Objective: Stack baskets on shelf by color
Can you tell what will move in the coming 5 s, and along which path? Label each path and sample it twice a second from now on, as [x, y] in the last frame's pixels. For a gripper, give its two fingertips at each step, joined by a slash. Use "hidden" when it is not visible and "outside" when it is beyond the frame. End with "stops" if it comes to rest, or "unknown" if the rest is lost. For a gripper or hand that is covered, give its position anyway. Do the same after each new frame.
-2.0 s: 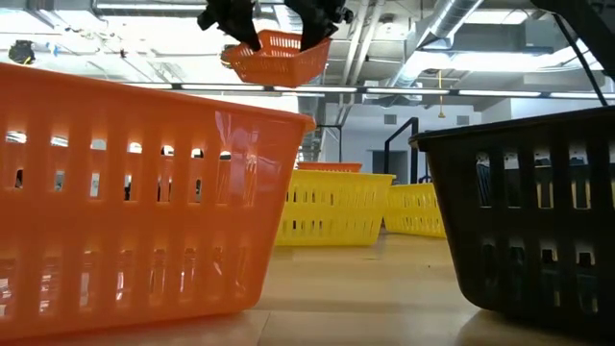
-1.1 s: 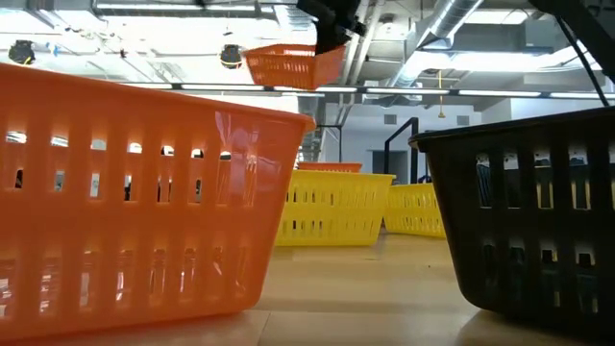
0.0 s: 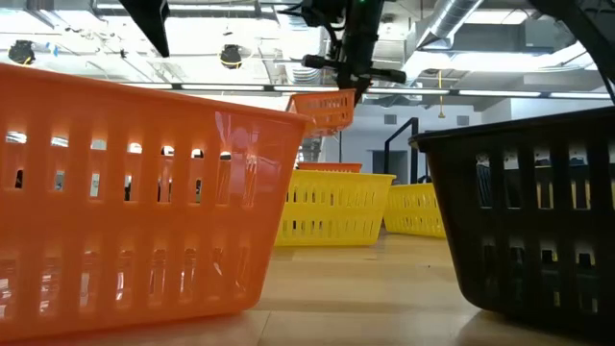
red-orange plastic basket: [320, 113] [317, 132] [323, 139] [326, 147] [327, 164] [326, 173] stops
robot's left gripper: [166, 57]/[163, 53] [169, 46]/[165, 42] [168, 48]/[165, 44] [169, 48]/[165, 44] [169, 48]/[166, 44] [168, 48]/[166, 44] [160, 49]/[155, 38] [164, 102]/[168, 84] [136, 102]/[123, 68] [81, 127]/[42, 84] [64, 121]/[34, 81]
robot's right gripper: [343, 118]/[343, 118] [345, 137]/[345, 137] [352, 145]/[352, 145] [355, 159]/[355, 159] [344, 155]/[354, 156] [328, 117]/[338, 118] [324, 54]/[328, 56] outside outside outside outside

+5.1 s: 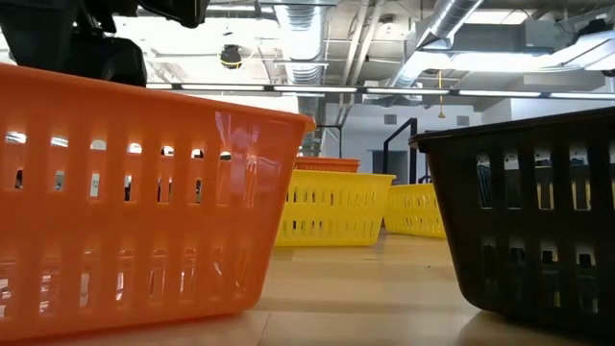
red-orange plastic basket: [130, 200] [130, 200] [130, 200] [130, 200] [119, 192] [158, 117] [246, 14] [262, 5] [279, 11] [296, 17] [301, 21]
robot's left gripper: [71, 121]/[39, 81] [93, 123]/[69, 87] [82, 120]/[55, 80] [90, 123]/[69, 86] [33, 205]/outside [114, 171]/[114, 170] [231, 1]/[231, 1] [243, 12]/[243, 12] [269, 18]/[269, 18] [281, 21]/[281, 21] [281, 32]/[281, 32]

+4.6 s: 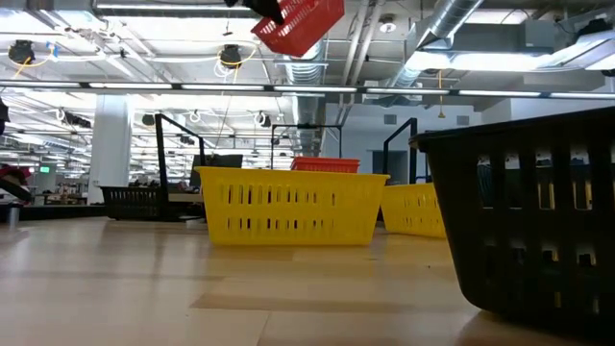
red-orange plastic basket: [299, 18] [301, 22] [303, 26] [313, 25] [325, 22] [337, 20] [343, 62] [328, 113] [326, 137] [328, 148] [329, 153]
robot's left gripper: [281, 25]/[281, 25] [281, 32]/[281, 32] [287, 28]/[287, 28] [293, 19]/[293, 19] outside outside outside outside outside stops
robot's right gripper: outside outside [329, 13]/[342, 20] [334, 32]/[335, 32] [340, 36]/[340, 36] [346, 45]/[346, 45] [339, 75]/[339, 75] [319, 126]/[319, 126] [325, 143]/[325, 143] [318, 153]/[318, 153] [321, 153]/[321, 153]

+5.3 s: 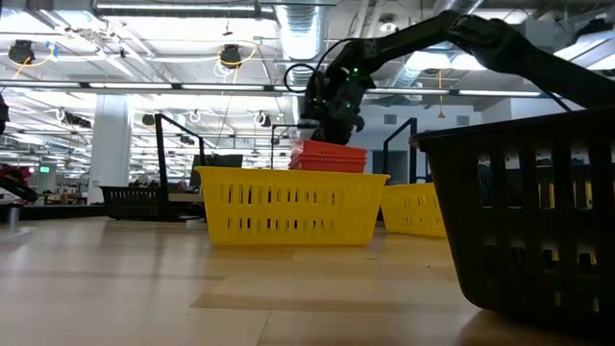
red-orange plastic basket: [329, 158] [323, 156] [318, 157] [318, 168] [318, 168] [318, 168] [322, 169] [332, 170] [333, 170] [336, 170] [338, 170]
robot's right gripper: [318, 168]/[318, 168] [315, 169]/[313, 170] [311, 138]/[309, 139] [311, 134]/[309, 135] [304, 131]/[304, 131] [322, 164]/[322, 164] [337, 172]/[337, 172] [345, 163]/[345, 163] [338, 168]/[338, 168] [359, 167]/[359, 167] [357, 159]/[357, 159]

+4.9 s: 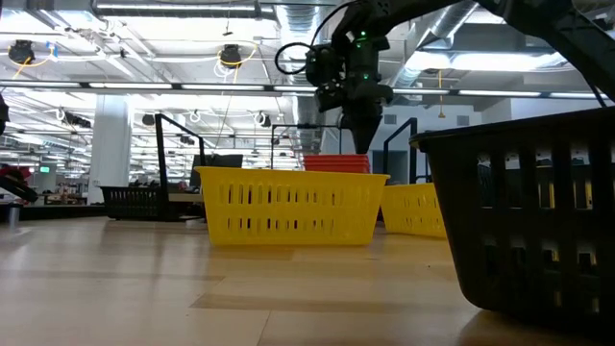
red-orange plastic basket: [336, 175] [346, 175] [352, 175] [352, 175] [352, 175] [353, 176] [356, 177] stops
red-orange plastic basket: [336, 170] [346, 170] [352, 170] [352, 170] [352, 170] [353, 171] [356, 173] stops
red-orange plastic basket: [336, 179] [346, 179] [352, 180] [352, 180] [352, 180] [353, 180] [356, 181] stops
robot's right gripper: [362, 158]/[362, 158] [364, 161]/[364, 161] [379, 167]/[379, 167] [352, 165]/[352, 165] [348, 166]/[348, 166] [353, 185]/[353, 185] [368, 186]/[368, 186] [377, 182]/[377, 182] [381, 164]/[381, 164] [369, 150]/[369, 150] [397, 102]/[397, 102]

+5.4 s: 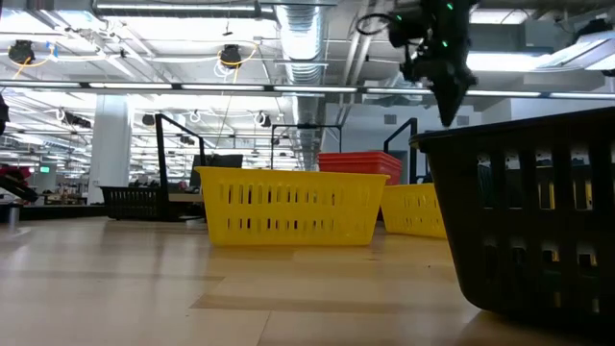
robot's right gripper: [445, 125]/[445, 125] [423, 174]/[423, 174] [406, 172]/[406, 172] [382, 70]/[382, 70] [331, 128]/[331, 128] [342, 145]/[342, 145] [344, 145]/[345, 145] [349, 149]/[353, 150] [353, 180]/[356, 180] [350, 176]/[350, 176] [340, 155]/[340, 155]

